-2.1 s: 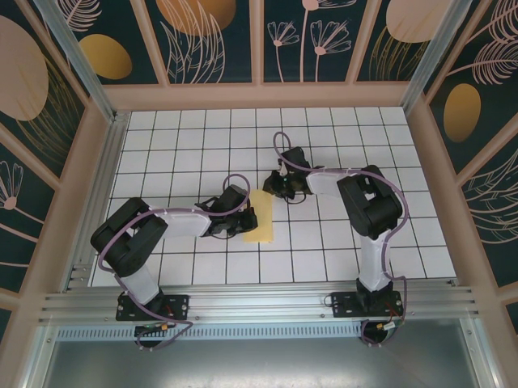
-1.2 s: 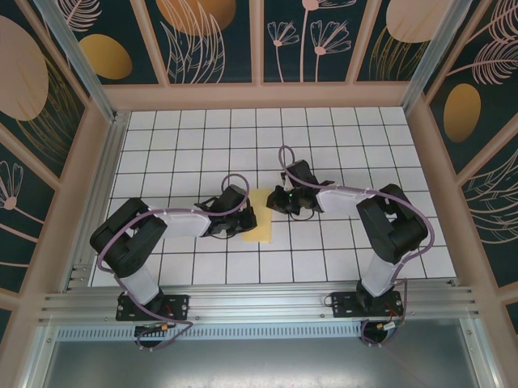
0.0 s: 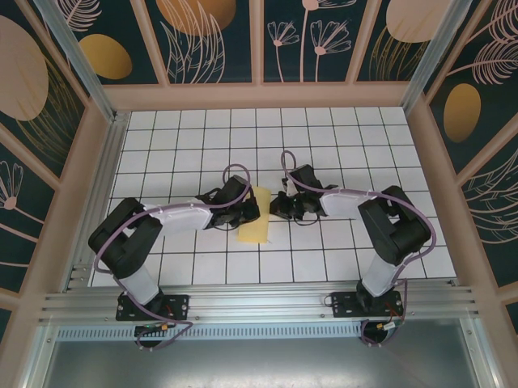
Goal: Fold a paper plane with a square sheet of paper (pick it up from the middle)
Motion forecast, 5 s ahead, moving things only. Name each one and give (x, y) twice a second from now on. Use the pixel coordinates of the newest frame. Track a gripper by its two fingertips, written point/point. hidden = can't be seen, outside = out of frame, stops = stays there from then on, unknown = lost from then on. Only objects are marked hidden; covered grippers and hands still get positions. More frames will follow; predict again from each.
robot's left gripper: (256, 214)/(257, 214) (254, 217)/(254, 217) (257, 215)/(257, 215) (255, 226)/(255, 226) (254, 226)/(254, 226) (254, 226)/(254, 225) (252, 226)/(252, 226) (253, 222)/(253, 222) (255, 199)/(255, 199) (270, 192)/(270, 192) (270, 193)/(270, 193)
robot's right gripper: (270, 212)/(271, 213) (266, 218)/(266, 218) (265, 217)/(266, 217) (264, 209)/(264, 209) (264, 204)/(264, 204) (270, 190)/(270, 190) (266, 198)/(267, 198) (261, 218)/(261, 218) (268, 213)/(268, 213) (272, 215)/(272, 215) (273, 222)/(273, 222)

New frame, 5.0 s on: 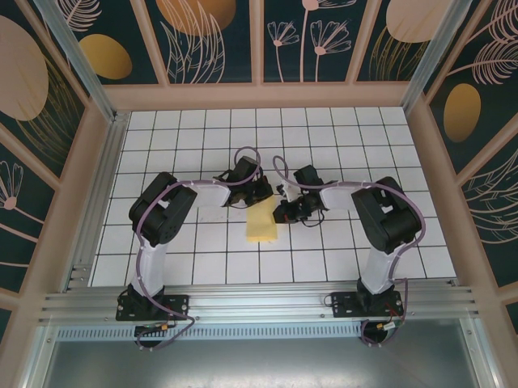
robot's left gripper: (270, 193)/(270, 193) (269, 193)/(269, 193) (265, 185)/(270, 182) (219, 208)/(234, 200) (211, 227)/(227, 216) (218, 227)/(235, 214) (233, 231)/(247, 219) (240, 235)/(254, 225) (241, 236)/(256, 226) (237, 232)/(252, 221) (235, 234)/(250, 223)
robot's right gripper: (273, 221)/(273, 221) (275, 239)/(276, 239) (278, 215)/(288, 217) (267, 214)/(277, 216) (265, 215)/(272, 218) (264, 209)/(270, 211) (265, 208)/(270, 211) (266, 207)/(271, 211) (266, 208)/(271, 211) (267, 199)/(272, 201) (269, 193)/(274, 195)

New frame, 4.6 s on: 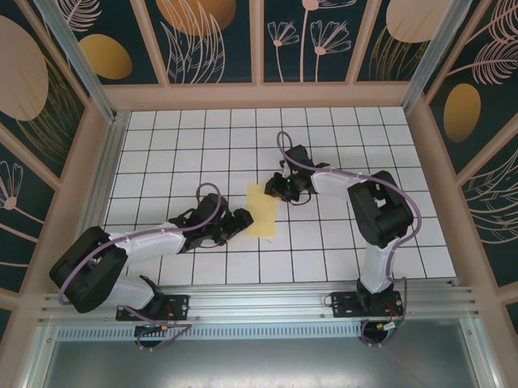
robot's left gripper: (236, 233)/(251, 222) (237, 233)/(251, 222) (243, 234)/(258, 223) (243, 231)/(257, 220) (234, 231)/(248, 219) (222, 233)/(233, 220) (220, 234)/(231, 221) (223, 231)/(234, 218) (235, 229)/(245, 220) (242, 232)/(252, 222) (241, 232)/(253, 222)
robot's right gripper: (267, 194)/(272, 196) (269, 193)/(274, 195) (269, 193)/(274, 196) (269, 193)/(273, 195) (263, 203)/(275, 203) (256, 221)/(278, 212) (252, 221)/(276, 211) (258, 217)/(276, 211) (263, 215)/(276, 211) stops

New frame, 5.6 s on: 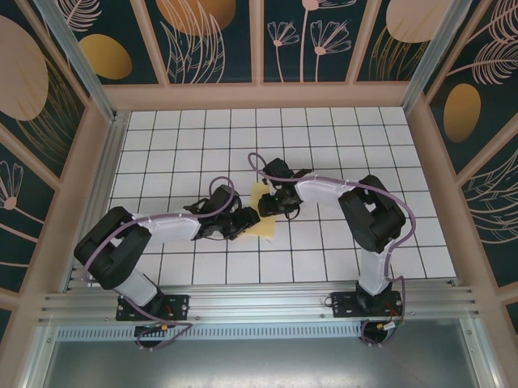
robot's left gripper: (246, 230)/(257, 222) (249, 225)/(250, 224) (240, 229)/(240, 229) (238, 230)/(238, 230) (239, 229)/(239, 229) (238, 227)/(245, 223) (248, 216)/(255, 212) (256, 214)/(264, 209) (257, 215)/(263, 210) (255, 215)/(264, 207) (251, 217)/(259, 210)
robot's right gripper: (264, 214)/(276, 212) (263, 212)/(275, 211) (261, 204)/(270, 204) (260, 203)/(267, 203) (256, 197)/(264, 198) stops

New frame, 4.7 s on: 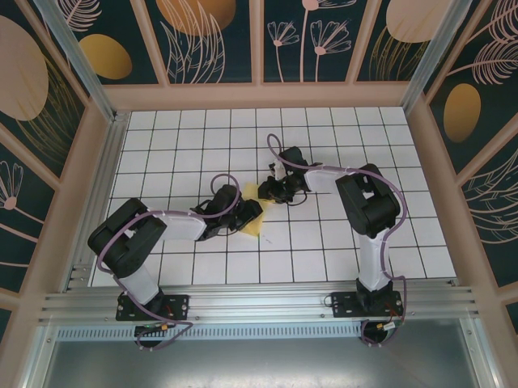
robot's left gripper: (252, 217)/(260, 211) (251, 216)/(257, 211) (250, 218)/(255, 215) (250, 218)/(254, 215) (250, 218)/(253, 215) (251, 218)/(253, 216) (250, 217)/(254, 214) (244, 221)/(248, 218) (242, 226)/(243, 225) (243, 224)/(244, 223) (254, 215)/(255, 214)
robot's right gripper: (259, 198)/(264, 200) (259, 198)/(264, 200) (265, 207)/(271, 208) (262, 214)/(268, 215) (260, 216)/(265, 218) (259, 215)/(263, 216) (261, 214)/(261, 214) (261, 212)/(261, 212) stops

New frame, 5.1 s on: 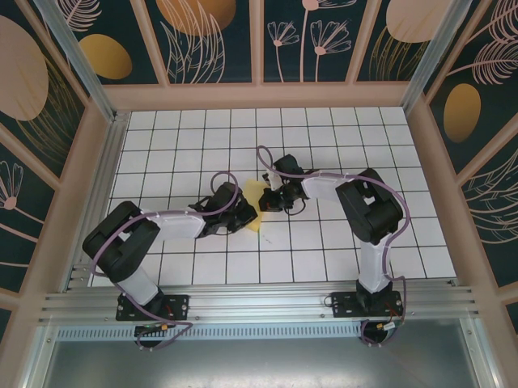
robot's left gripper: (254, 216)/(255, 215) (255, 220)/(256, 219) (255, 223)/(256, 222) (255, 223)/(256, 222) (256, 223)/(256, 222) (256, 223)/(256, 222) (257, 229)/(258, 229) (258, 231)/(259, 231) (261, 236)/(262, 236) (254, 221)/(255, 220) (253, 214)/(254, 213)

